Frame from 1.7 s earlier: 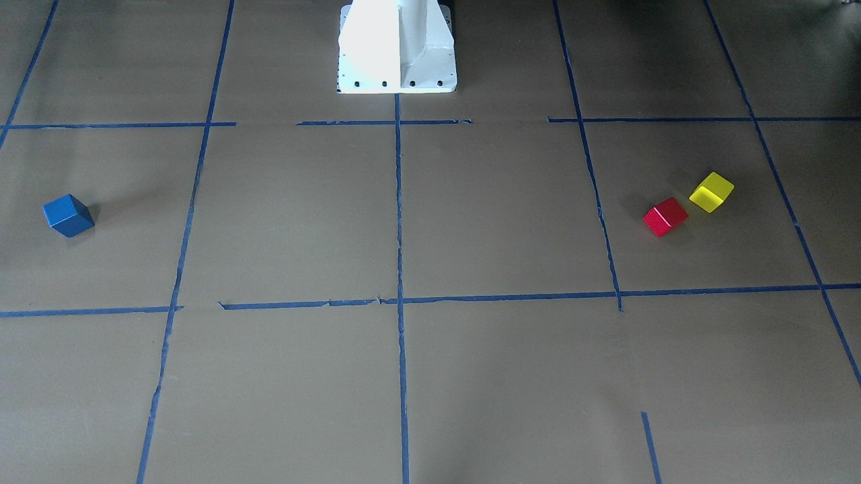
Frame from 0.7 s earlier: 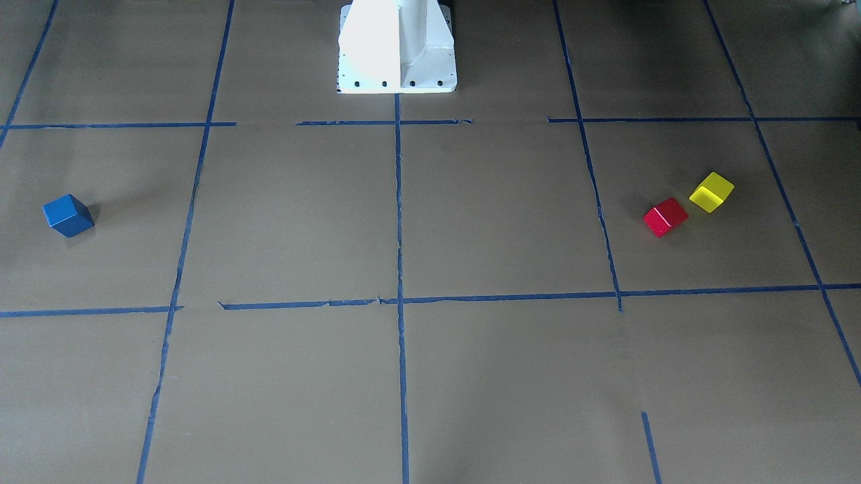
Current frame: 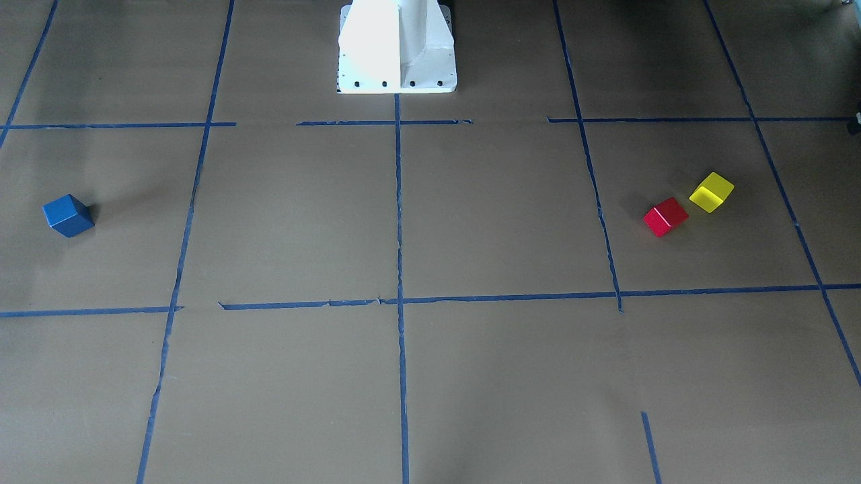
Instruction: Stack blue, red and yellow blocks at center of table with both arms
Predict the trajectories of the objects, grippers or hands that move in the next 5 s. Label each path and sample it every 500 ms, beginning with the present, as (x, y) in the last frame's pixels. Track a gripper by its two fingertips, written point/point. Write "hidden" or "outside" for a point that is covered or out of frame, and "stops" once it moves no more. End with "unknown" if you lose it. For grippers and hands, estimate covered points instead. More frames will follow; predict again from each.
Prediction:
blue block: (69, 215) (69, 215) (69, 215) (69, 215) (76, 218) (123, 220) (250, 213) (353, 211) (395, 220) stops
robot's right gripper: outside (43, 186)/outside (77, 203)/(29, 226) (86, 205)/(40, 227) (82, 212)/(55, 225) (118, 218)/(91, 232) (261, 216)/(234, 224) (382, 208)/(354, 212) (413, 221)/(385, 222) stops

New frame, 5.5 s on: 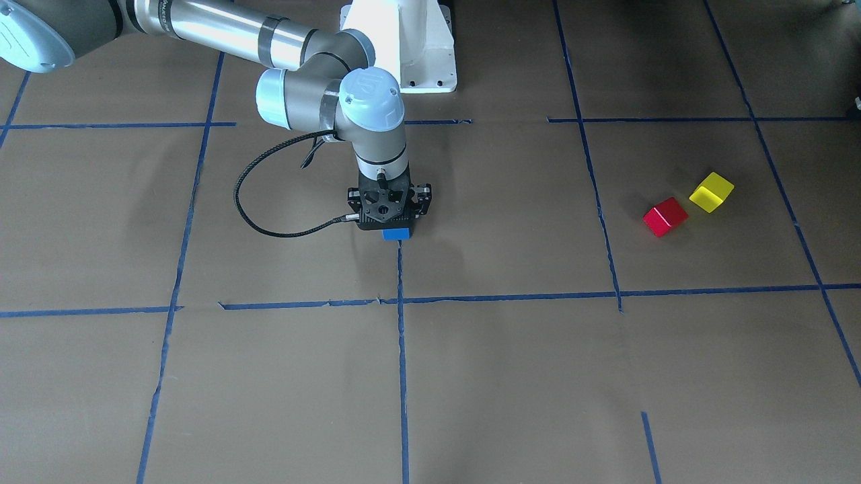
red block: (665, 216) (665, 216) (665, 216) (665, 216) (665, 216) (665, 216) (665, 216) (661, 214) (644, 212) (582, 210) (479, 195)
robot's left gripper: outside/(853, 116) outside/(847, 118) (802, 156)/(757, 135) (766, 179)/(721, 156) (704, 210)/(664, 182) (692, 230)/(657, 198) (686, 231)/(653, 199) (676, 226)/(654, 204) (658, 222)/(635, 205) (555, 216)/(530, 204) (461, 192)/(433, 187)
robot's right gripper: (417, 223)/(377, 225) (422, 218)/(374, 222) (380, 210)/(330, 216) (323, 197)/(272, 205) (304, 191)/(252, 200) (304, 191)/(252, 200) (305, 191)/(254, 200) (306, 191)/(255, 200) (284, 186)/(232, 194) (179, 189)/(124, 197) (126, 191)/(69, 201)

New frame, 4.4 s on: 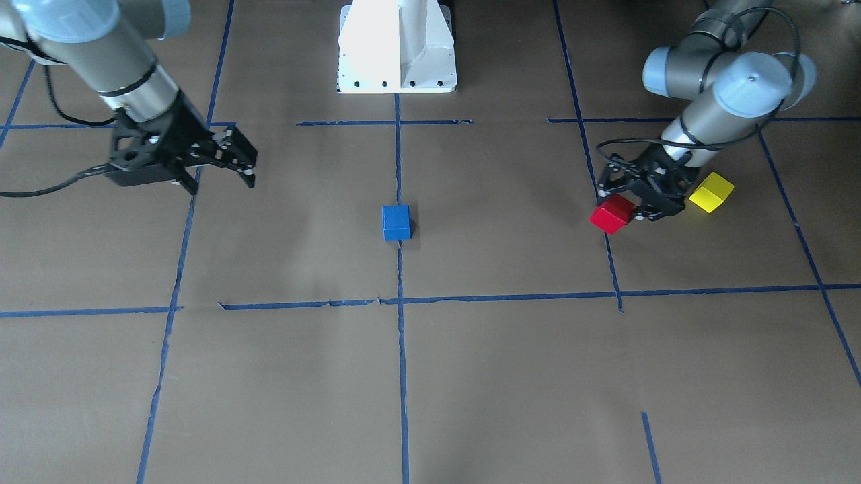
red block: (612, 214) (508, 199) (405, 184) (398, 191) (400, 207) (398, 210) stops
robot's left gripper: (589, 219)/(565, 206) (484, 199)/(457, 192) (420, 186)/(391, 185) (414, 200)/(386, 202) (414, 207)/(385, 209) (408, 211)/(379, 212) (408, 214)/(380, 215) (410, 216)/(382, 217) (410, 215)/(382, 216) (411, 214)/(381, 216) (417, 206)/(368, 207)
robot's right gripper: (215, 187)/(162, 194) (131, 190)/(73, 201) stops

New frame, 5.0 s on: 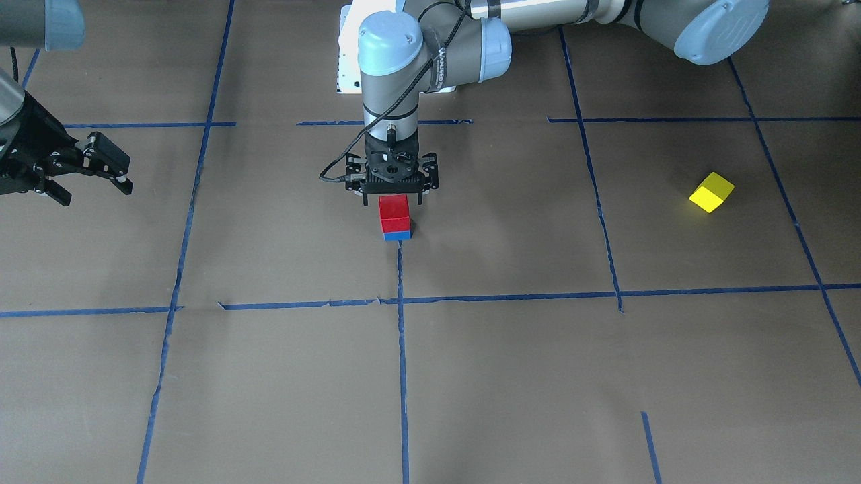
yellow block: (712, 191) (712, 191) (712, 191) (712, 191) (712, 191) (712, 191) (712, 191) (712, 191) (712, 191) (650, 188) (586, 185)
robot's left gripper: (418, 205)/(369, 206) (472, 182)/(423, 176) (579, 171)/(529, 159) (694, 184)/(644, 167) (735, 204)/(690, 186) (743, 207)/(699, 189) (745, 208)/(702, 192) (739, 207)/(697, 190) (735, 201)/(695, 184) (722, 197)/(698, 186) (676, 210)/(650, 198)

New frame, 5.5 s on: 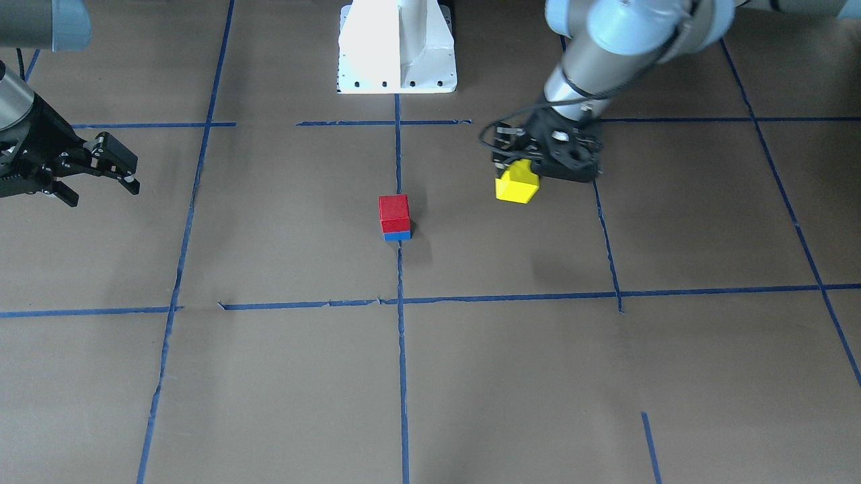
yellow block: (518, 182) (443, 191) (411, 195) (403, 197) (395, 198) stops
robot's left gripper: (534, 183)/(504, 178) (443, 178)/(413, 181) (417, 196)/(388, 201) (404, 191)/(374, 195) (404, 194)/(374, 197) (406, 196)/(376, 200) (410, 195)/(373, 200) (415, 181)/(361, 185) (510, 157)/(456, 151) (658, 159)/(603, 147) (842, 145)/(786, 128)
robot's right gripper: (136, 191)/(79, 202) (131, 197)/(73, 208) (129, 199)/(71, 209) (129, 199)/(71, 208) (129, 198)/(70, 208) (129, 198)/(71, 208) (130, 199)/(71, 208) (130, 199)/(72, 208) (85, 203)/(23, 213) outside outside

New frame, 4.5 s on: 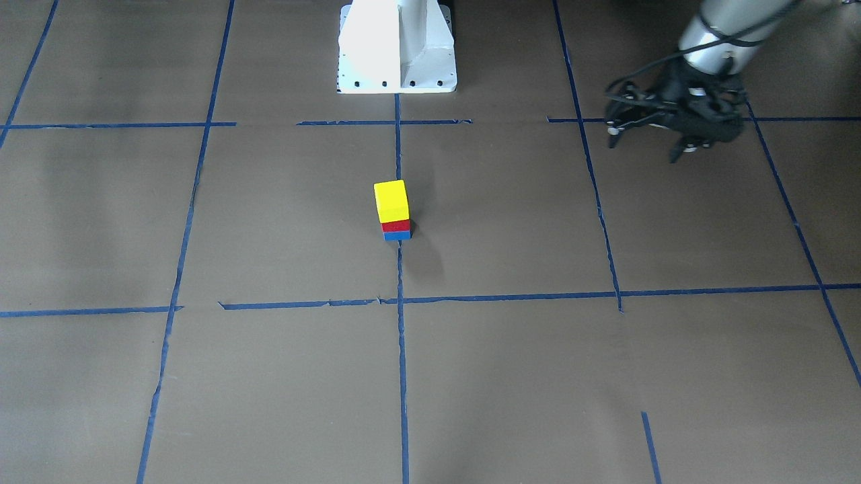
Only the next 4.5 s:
robot's left gripper: (666, 159)/(611, 146) (851, 144)/(795, 128) outside outside outside outside outside outside stops

